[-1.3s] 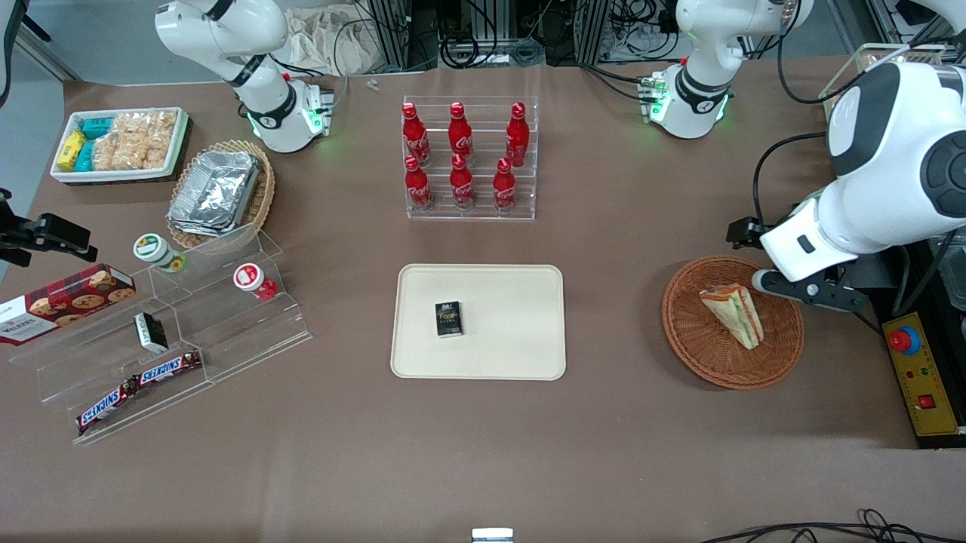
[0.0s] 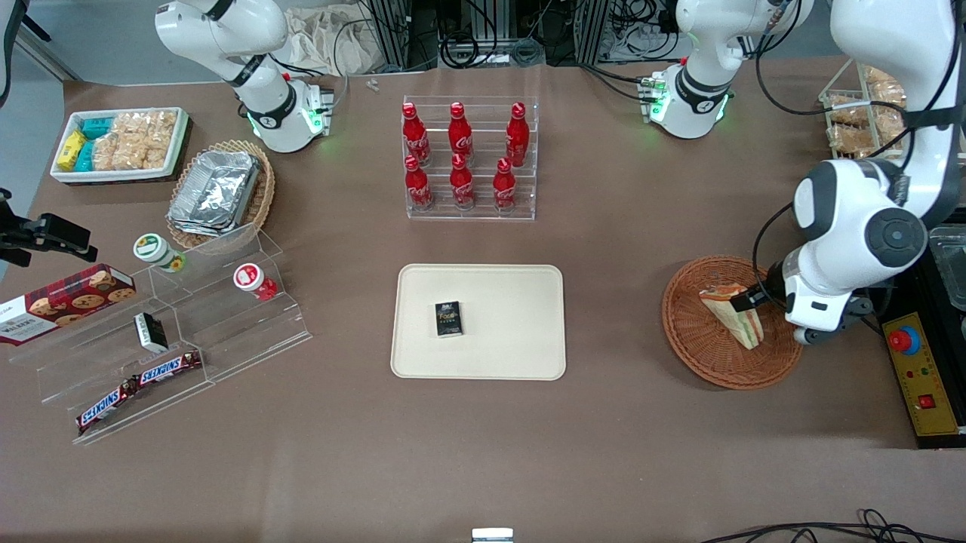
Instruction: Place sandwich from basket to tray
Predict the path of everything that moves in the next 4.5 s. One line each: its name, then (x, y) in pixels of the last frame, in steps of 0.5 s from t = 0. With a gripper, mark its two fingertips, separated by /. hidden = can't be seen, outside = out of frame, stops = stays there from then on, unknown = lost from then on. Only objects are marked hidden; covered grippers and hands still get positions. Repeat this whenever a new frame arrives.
wrapped triangular sandwich: (735, 314) (735, 314) (735, 314) (737, 315) (744, 310) (671, 300) (593, 296) hidden hidden (540, 318)
right gripper: (735, 303)/(762, 299) (732, 306)/(759, 301) (729, 309)/(755, 304) (732, 312)/(753, 306) (741, 304)/(760, 298) (665, 296)/(685, 294) (563, 303)/(582, 303) (530, 317)/(548, 317) (525, 317)/(554, 317) (584, 315)/(611, 315)

